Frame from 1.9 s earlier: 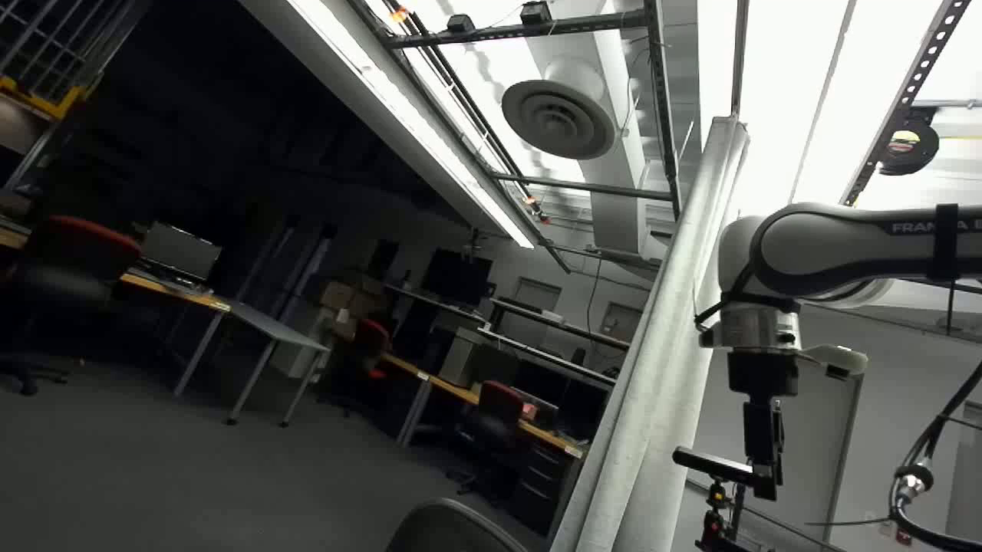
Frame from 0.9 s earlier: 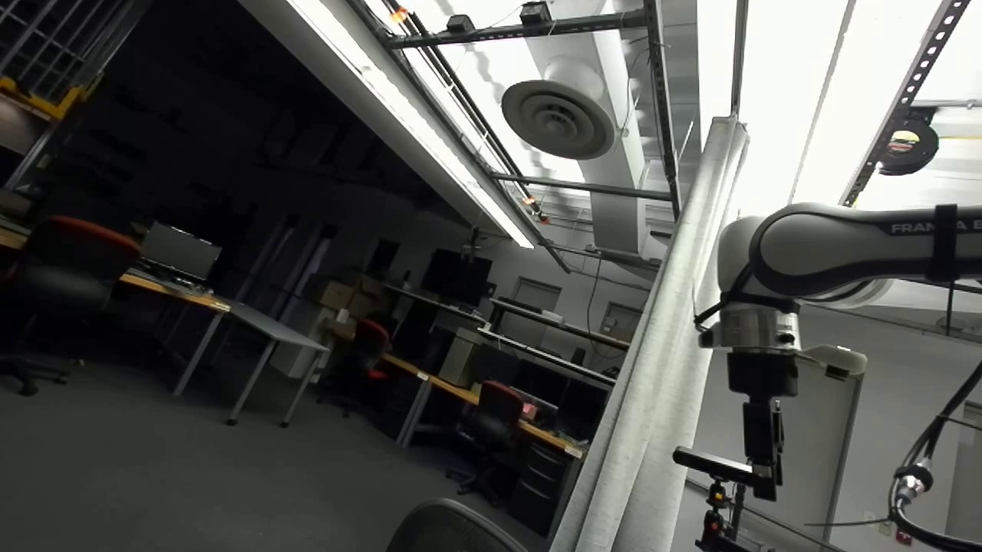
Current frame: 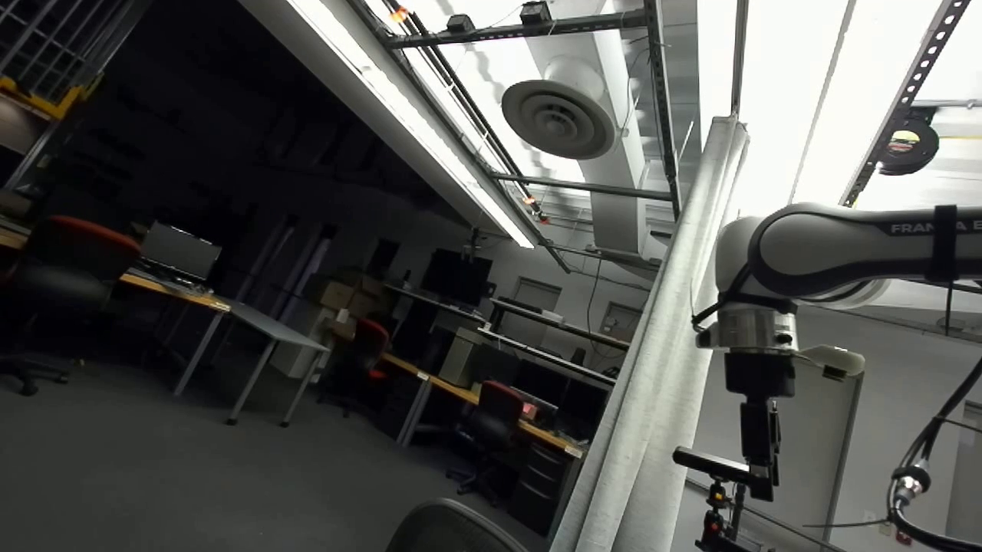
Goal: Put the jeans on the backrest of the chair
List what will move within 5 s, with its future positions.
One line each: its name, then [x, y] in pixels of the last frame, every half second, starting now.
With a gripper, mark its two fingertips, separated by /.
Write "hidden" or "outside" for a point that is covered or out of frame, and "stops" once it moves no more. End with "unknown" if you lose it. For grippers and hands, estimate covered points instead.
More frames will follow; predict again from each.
gripper: [769, 482]/[762, 497] [718, 471]/[711, 487] [652, 467]/[639, 477] [652, 468]/[639, 478] [610, 473]/[587, 483] [543, 486]/[512, 499] [509, 481]/[471, 490] [492, 499]/[460, 517] [447, 530]/outside outside outside

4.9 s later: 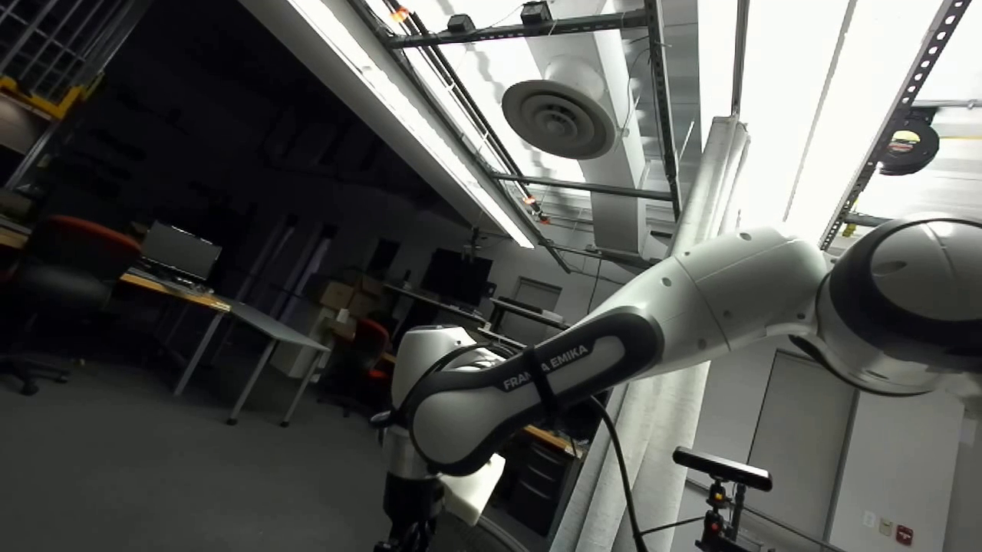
blue and grey jeans: hidden hidden hidden hidden hidden hidden hidden hidden [418, 533] [426, 509] [430, 487]
gripper: outside outside outside outside outside outside outside outside [439, 521]/[437, 525] [470, 448]/[469, 451] [501, 391]/[499, 392]

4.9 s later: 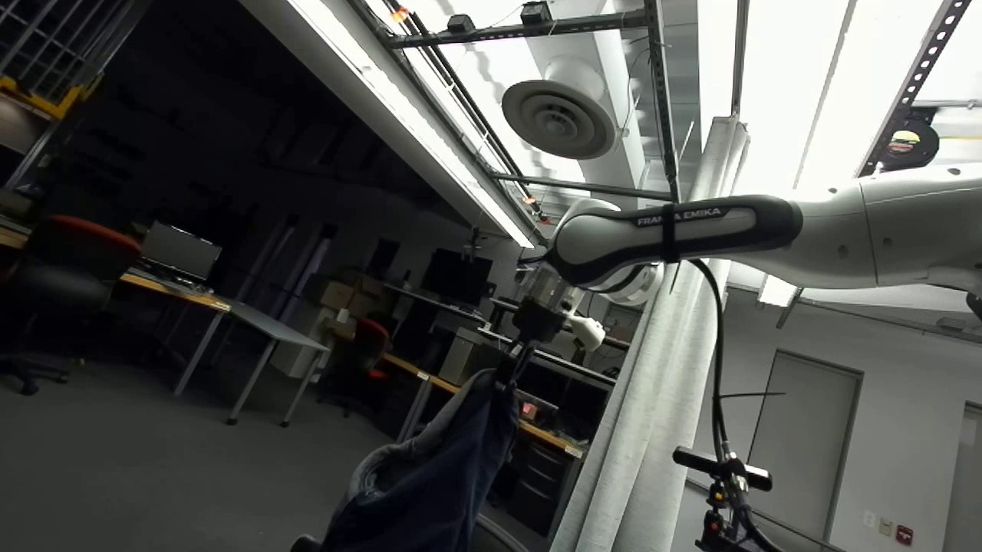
blue and grey jeans: [427, 491] [455, 466] [484, 442] [500, 455] [514, 475] [503, 503] [453, 531] stops
gripper: [496, 398]/[494, 400] [536, 344]/[535, 345] [577, 309]/[575, 309] [596, 332]/[594, 331] [614, 374]/[612, 373] [633, 425]/[627, 424] [631, 427]/[614, 426] [598, 393]/[582, 399] [551, 392]/[538, 403] [531, 439]/[520, 456] [534, 468]/[524, 491]

